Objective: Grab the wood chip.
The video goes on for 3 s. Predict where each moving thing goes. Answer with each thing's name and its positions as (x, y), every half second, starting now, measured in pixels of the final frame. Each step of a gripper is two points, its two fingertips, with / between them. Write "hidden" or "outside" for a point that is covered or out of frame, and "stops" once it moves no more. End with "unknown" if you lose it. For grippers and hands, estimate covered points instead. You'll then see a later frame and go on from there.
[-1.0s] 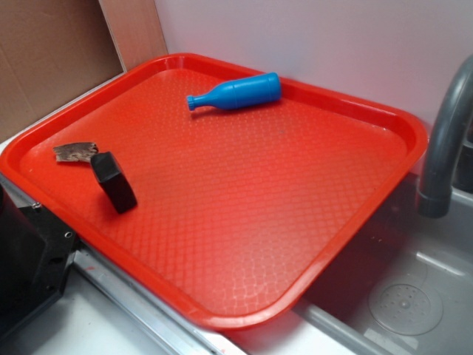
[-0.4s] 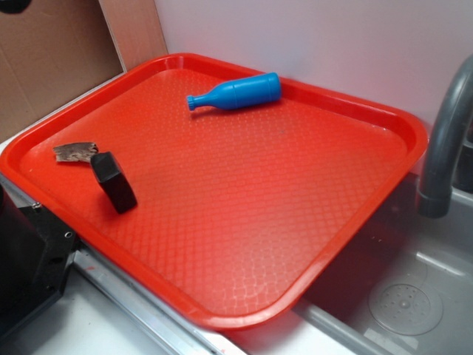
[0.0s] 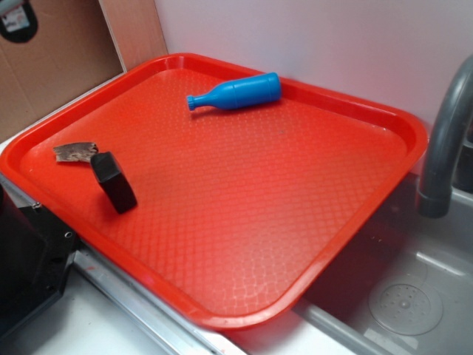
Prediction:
brown wood chip: (75, 152) (75, 152) (75, 152) (76, 153) (76, 153) (77, 144) (80, 97)
robot's right gripper: (12, 1)/(29, 21) (39, 37)/(33, 68) (78, 88)/(60, 123) (96, 126)/(72, 161) (96, 142)/(77, 168) (99, 143)/(87, 164) (99, 85)/(103, 102)

